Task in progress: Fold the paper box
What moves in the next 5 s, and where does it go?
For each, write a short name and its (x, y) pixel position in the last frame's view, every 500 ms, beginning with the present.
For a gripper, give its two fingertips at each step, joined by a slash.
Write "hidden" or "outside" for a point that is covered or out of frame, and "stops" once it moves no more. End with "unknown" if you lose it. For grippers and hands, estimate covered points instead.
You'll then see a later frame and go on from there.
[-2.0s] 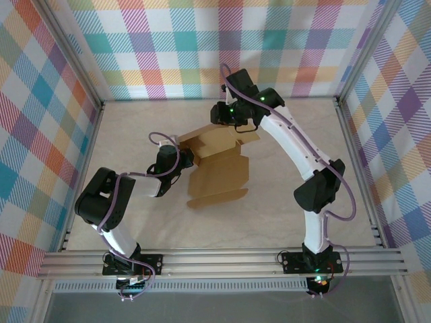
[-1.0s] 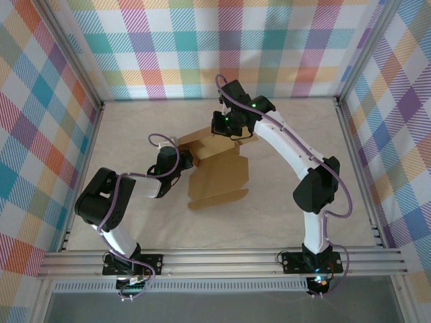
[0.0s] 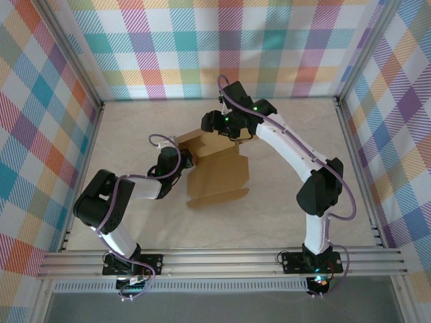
robot's left gripper: (188, 151)/(188, 151) (194, 152)/(195, 151) (201, 150)/(202, 150) (201, 151)/(202, 151) (201, 153)/(201, 153) (200, 155)/(200, 155) (199, 156)/(200, 156) stops
robot's right gripper: (204, 128)/(219, 132) (253, 108)/(268, 115) (245, 117)/(252, 123) (230, 131)/(237, 135) (226, 137)/(235, 135) (227, 138)/(234, 134) (229, 134)/(235, 130) (232, 130)/(236, 128) (234, 129)/(236, 127) (233, 131)/(237, 128) (233, 134)/(238, 130)

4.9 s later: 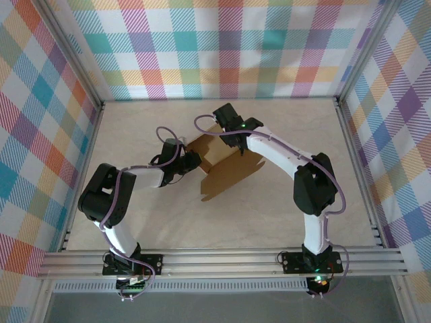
robot's right gripper: (233, 134)/(238, 130) (236, 132)/(238, 130) (237, 134)/(239, 131) (238, 131)/(239, 130) (238, 135)/(242, 131) (230, 141)/(241, 131) (224, 137)/(243, 125) (221, 138)/(241, 124) (219, 130)/(242, 117) (231, 128)/(250, 121) (223, 129)/(233, 121)

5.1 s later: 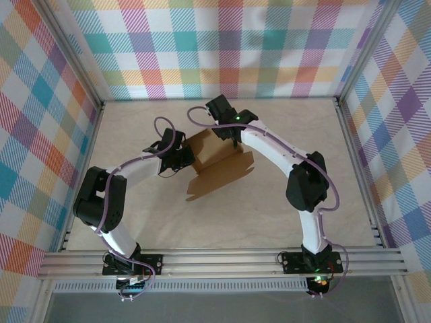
brown cardboard box: (218, 159) (218, 159) (219, 159) (219, 159) (218, 159) (216, 159) (206, 168) (206, 170) (206, 170) (206, 169) (210, 163)
robot's left gripper: (192, 159)/(192, 159) (191, 159)/(192, 159) (192, 160)/(192, 160) (192, 160)/(192, 159) (192, 160)/(192, 159) (192, 152)/(193, 152) (183, 167)/(183, 167) (176, 159)/(197, 160) (140, 151)/(164, 143) (122, 182)/(144, 169) (127, 183)/(149, 169)
robot's right gripper: (224, 128)/(232, 121) (227, 129)/(234, 123) (231, 130)/(233, 128) (230, 132)/(235, 126) (218, 139)/(237, 125) (233, 132)/(255, 125) (243, 136)/(265, 132) (236, 139)/(257, 133) (222, 139)/(236, 128) (203, 156)/(211, 143) (216, 146)/(226, 141)

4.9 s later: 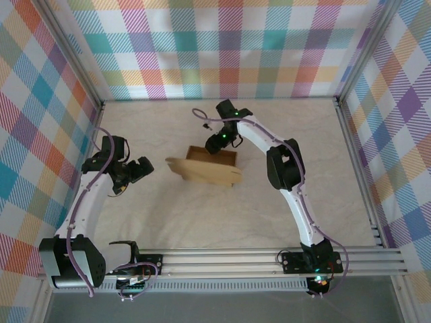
brown cardboard box: (206, 167) (227, 147) (231, 146) (226, 144) (210, 141) (204, 139) (206, 138) (211, 139) (219, 142) (220, 149) (220, 150)
robot's left gripper: (126, 184)/(147, 170) (136, 181)/(157, 168) (149, 175)/(170, 164) (142, 176)/(162, 163) (144, 181)/(164, 168) (167, 182)/(187, 170) (168, 181)/(189, 170) (166, 180)/(187, 170) (165, 175)/(186, 165) (163, 174)/(184, 165) (166, 172)/(186, 162)
robot's right gripper: (210, 150)/(218, 144) (244, 142)/(256, 142) (255, 143)/(267, 145) (253, 158)/(260, 160) (222, 170)/(231, 169) (234, 134)/(243, 129) (231, 136)/(234, 133) (237, 138)/(237, 138) (251, 148)/(252, 148) (247, 168)/(249, 168) (240, 156)/(255, 156)

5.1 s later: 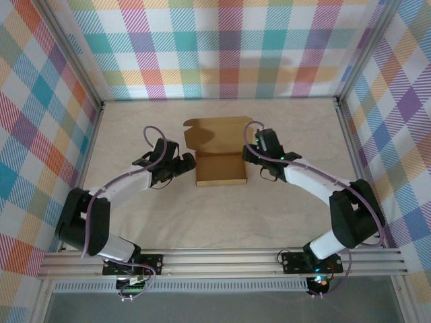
brown cardboard box: (220, 149) (220, 149) (218, 153) (216, 156) (214, 158) (212, 160) stops
robot's left gripper: (171, 172)/(190, 163) (189, 169)/(199, 165) (195, 173)/(201, 170) (191, 183)/(198, 179) (181, 182)/(193, 179) (162, 153)/(181, 153) (155, 135)/(179, 141) (154, 137)/(177, 143) (153, 138)/(177, 144) (154, 139)/(177, 145) (151, 131)/(172, 139)
robot's right gripper: (247, 151)/(260, 152) (253, 167)/(257, 169) (246, 171)/(251, 173) (244, 178)/(250, 180) (245, 173)/(258, 176) (245, 144)/(262, 136) (245, 137)/(251, 123) (240, 140)/(241, 133) (239, 140)/(239, 138) stops

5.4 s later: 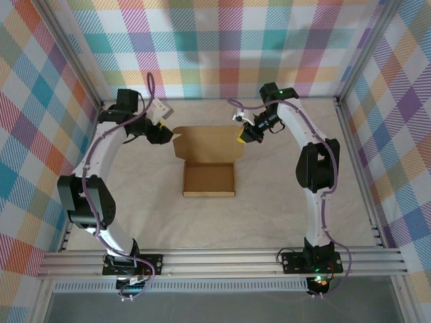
brown cardboard box: (209, 159) (209, 159) (209, 159) (209, 160) (209, 159) (210, 150) (211, 142) (216, 137) (220, 139) (221, 144) (222, 147)
robot's left gripper: (164, 127)/(172, 134) (171, 133)/(174, 140) (176, 137)/(178, 142) (178, 139)/(179, 141) (179, 139)/(179, 140) (182, 138)/(182, 138) (183, 126)/(183, 126) (190, 122)/(190, 122) (196, 123)/(196, 123) (199, 125)/(199, 125) (196, 134)/(196, 134)
robot's right gripper: (238, 141)/(238, 140) (239, 142)/(239, 141) (239, 140)/(239, 140) (239, 140)/(239, 140) (239, 140)/(239, 140) (240, 138)/(240, 138) (238, 124)/(238, 123) (240, 118)/(241, 118) (244, 125)/(244, 125) (246, 131)/(246, 131) (243, 137)/(243, 137)

